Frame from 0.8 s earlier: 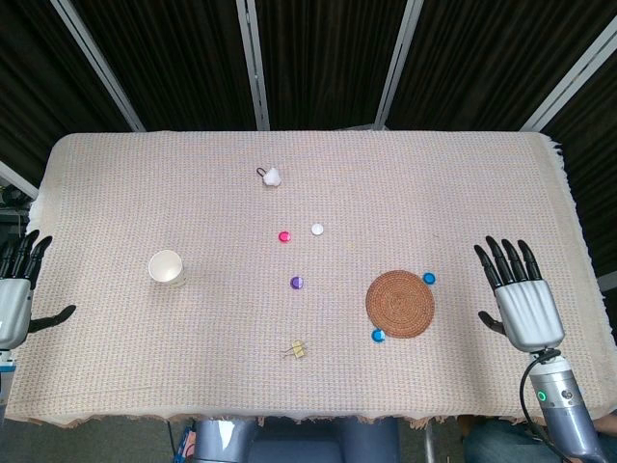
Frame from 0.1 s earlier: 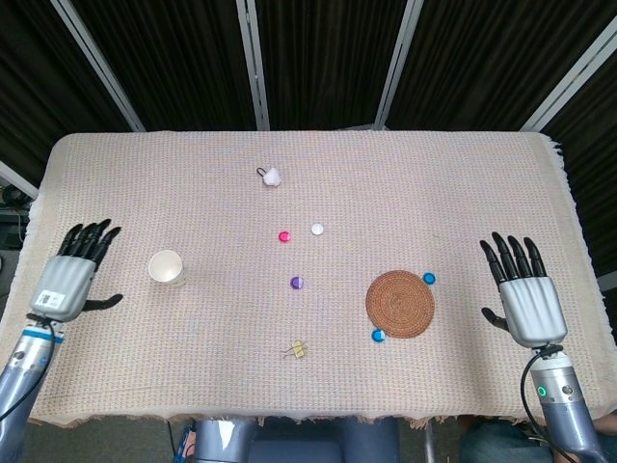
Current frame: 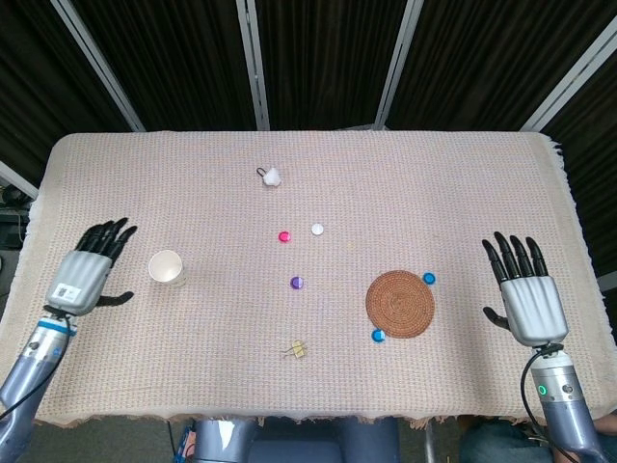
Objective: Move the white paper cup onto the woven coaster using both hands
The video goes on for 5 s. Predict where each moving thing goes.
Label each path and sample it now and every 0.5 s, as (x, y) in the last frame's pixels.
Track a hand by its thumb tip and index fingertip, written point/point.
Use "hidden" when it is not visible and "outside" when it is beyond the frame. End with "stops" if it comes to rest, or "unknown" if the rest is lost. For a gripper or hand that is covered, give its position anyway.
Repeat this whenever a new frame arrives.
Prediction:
white paper cup: (167, 268) (167, 268) (171, 268) (194, 273) (249, 292) (290, 310) (298, 311) stops
left robot hand: (133, 293)/(137, 227) (162, 287)/(180, 231) (170, 285)/(183, 244) (194, 290)/(206, 257) (245, 309)/(265, 279) (280, 321)/(310, 286) (241, 298)/(267, 242) (147, 272)/(138, 202) (94, 281)/(70, 210) (87, 277)/(64, 207) (87, 277)/(64, 206)
right robot hand: (484, 308)/(483, 240) (495, 303)/(498, 234) (497, 301)/(502, 233) (500, 299)/(507, 230) (506, 297)/(515, 227) (512, 294)/(523, 224) (506, 297)/(513, 227) (470, 307)/(463, 240) (377, 326)/(340, 272) (316, 336)/(269, 294) (307, 326)/(271, 293)

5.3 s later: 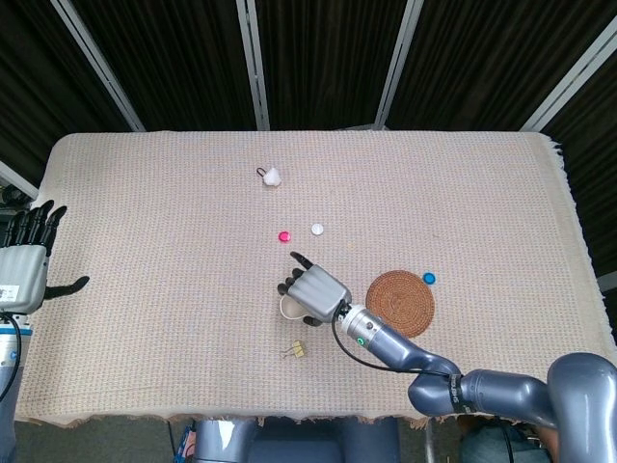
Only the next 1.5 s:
white paper cup: (297, 304) (363, 277) (408, 301) (409, 299)
left robot hand: (89, 278)/(67, 206) (94, 281)/(73, 209) (97, 283)/(79, 211) (98, 283)/(80, 211)
right robot hand: (304, 319)/(280, 292) (367, 295)/(350, 264) (412, 316)/(395, 287) (414, 320)/(386, 266)

